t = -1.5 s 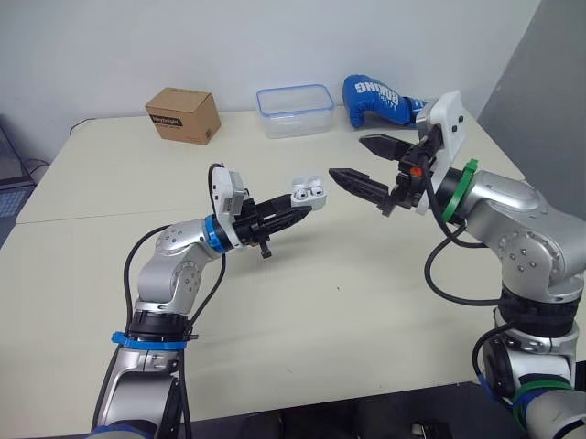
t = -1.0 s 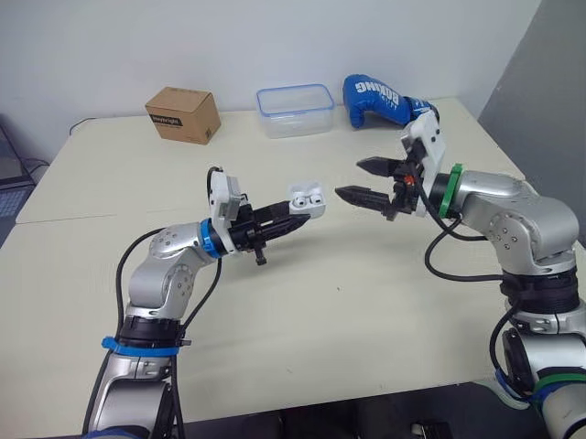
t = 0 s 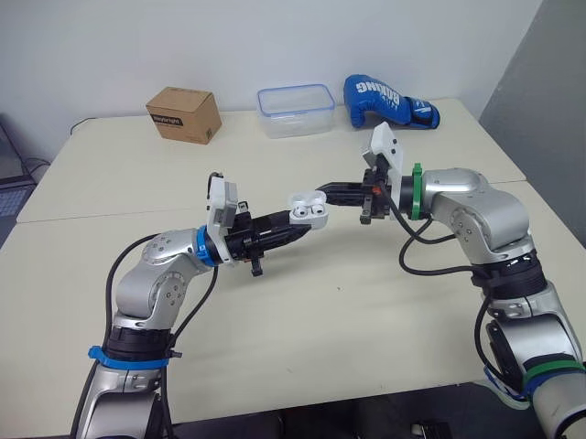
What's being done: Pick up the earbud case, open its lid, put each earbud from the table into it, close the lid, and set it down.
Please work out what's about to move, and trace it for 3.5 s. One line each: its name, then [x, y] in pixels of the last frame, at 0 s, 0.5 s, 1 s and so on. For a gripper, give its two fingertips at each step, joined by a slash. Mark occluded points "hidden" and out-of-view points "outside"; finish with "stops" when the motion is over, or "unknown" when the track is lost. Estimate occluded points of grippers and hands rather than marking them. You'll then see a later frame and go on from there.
white earbud case: [309, 210] [310, 210] [307, 214] [309, 224] [311, 234] [312, 243] [310, 246] [308, 250]
left gripper: [311, 226]/[305, 212] [313, 225]/[307, 211] [310, 223]/[303, 210] [312, 231]/[306, 221] [314, 239]/[309, 232] [309, 248]/[302, 241] [287, 255]/[275, 246] [265, 262]/[249, 251]
right gripper: [314, 193]/[316, 189] [307, 192]/[309, 189] [308, 194]/[309, 191] [333, 208]/[334, 206] [359, 224]/[360, 221] [377, 236]/[378, 233] [376, 241]/[377, 238] [375, 246]/[377, 244]

